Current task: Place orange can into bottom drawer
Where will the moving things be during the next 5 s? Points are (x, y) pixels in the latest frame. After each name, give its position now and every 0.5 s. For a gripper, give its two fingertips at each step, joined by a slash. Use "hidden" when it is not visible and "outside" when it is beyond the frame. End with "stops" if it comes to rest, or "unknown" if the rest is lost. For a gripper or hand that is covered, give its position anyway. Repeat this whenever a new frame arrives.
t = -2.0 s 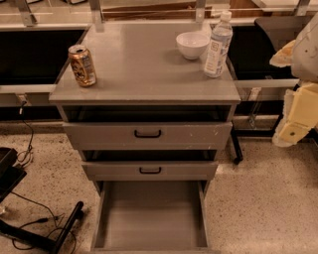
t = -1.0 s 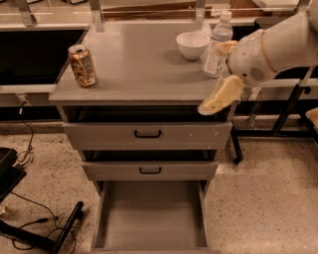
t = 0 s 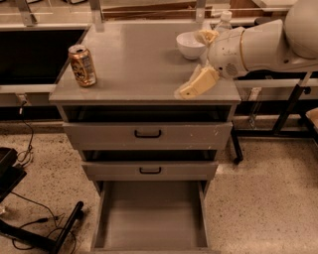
orange can: (82, 66) (82, 66) (82, 66) (82, 66) (82, 66) (82, 66) (82, 66) (76, 67) (75, 67) (81, 64) (88, 61)
robot gripper: (176, 95)/(195, 35) (149, 90)/(174, 41) (117, 84)/(146, 50) (99, 79)/(129, 46) (80, 76)/(115, 44) (74, 74)/(103, 47) (70, 67)/(89, 51) (61, 67)/(83, 49) (58, 72)/(85, 47) (66, 67)/(91, 45) (74, 63)/(96, 44)

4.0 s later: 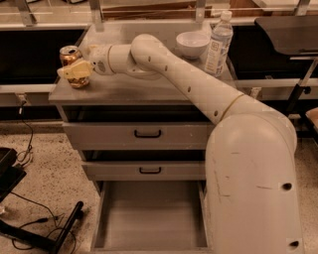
orange can: (75, 67) (81, 64) (88, 61) (98, 59) (109, 63) (114, 110) (134, 136) (162, 151) (171, 157) (169, 161) (166, 171)
robot gripper: (58, 72)/(85, 47) (66, 67)/(91, 45) (74, 63)/(96, 44) (84, 60)/(104, 42) (91, 65)/(114, 43) (96, 113)/(119, 91) (118, 140)/(139, 118) (149, 156)/(168, 136) (159, 163)/(176, 143) (157, 167)/(174, 149) (156, 177)/(171, 160)

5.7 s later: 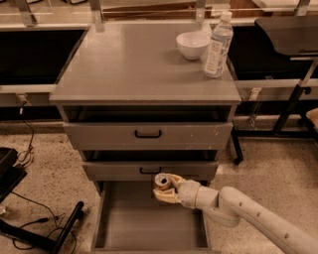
orange can: (162, 185) (160, 187) (153, 194) (148, 199) (142, 204) (139, 207) (140, 206) (140, 206) (139, 208) (139, 211) (139, 214)
robot gripper: (154, 191)/(166, 175) (152, 193)/(164, 177) (145, 200)/(157, 184) (140, 205)/(151, 189) (135, 210)/(145, 194) (132, 214)/(141, 198) (133, 213)/(142, 197) (133, 213)/(142, 197) (136, 218)/(143, 195) (139, 225)/(145, 194) (143, 232)/(147, 192)

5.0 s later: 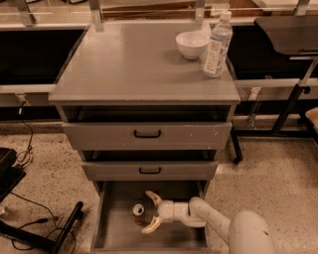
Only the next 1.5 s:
robot gripper: (143, 232)/(147, 192) (156, 236)/(158, 194) (169, 240)/(169, 196) (178, 243)/(177, 197)

